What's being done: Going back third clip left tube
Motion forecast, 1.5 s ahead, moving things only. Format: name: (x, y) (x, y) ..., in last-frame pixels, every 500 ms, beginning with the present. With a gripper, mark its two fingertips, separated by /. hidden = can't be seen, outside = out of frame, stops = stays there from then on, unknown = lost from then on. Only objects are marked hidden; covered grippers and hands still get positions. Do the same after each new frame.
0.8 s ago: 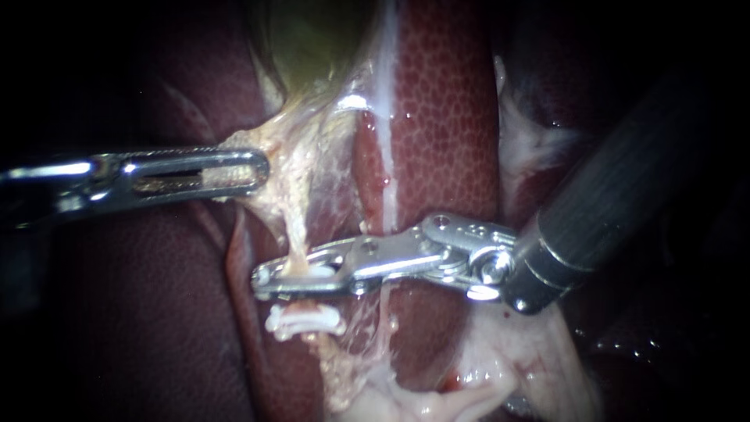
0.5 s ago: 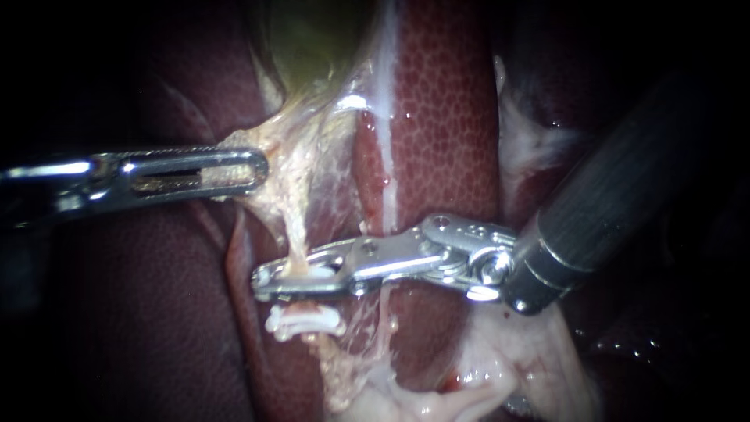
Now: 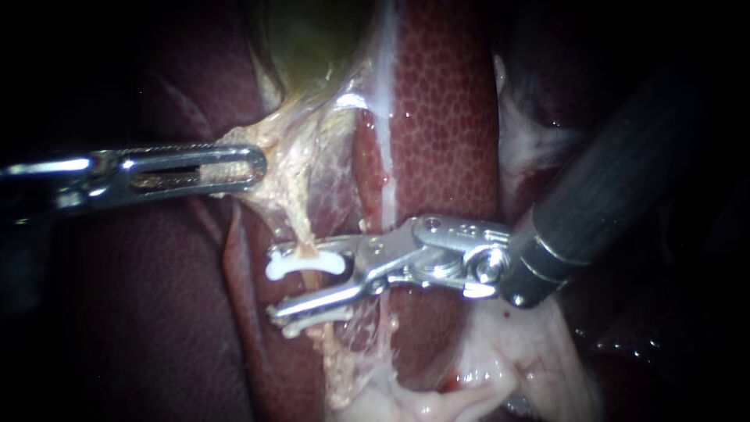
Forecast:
white surgical clip: (305, 264) (302, 267) (301, 267) (323, 264)
white surgical clip: (316, 321) (316, 323) (316, 323) (331, 321)
left gripper: (266, 168)/(262, 158) (266, 168)/(262, 158) (266, 168)/(262, 158) (290, 167)/(287, 157)
right gripper: (272, 313)/(272, 251) (326, 295)/(323, 236) (425, 277)/(413, 207) (458, 274)/(443, 200)

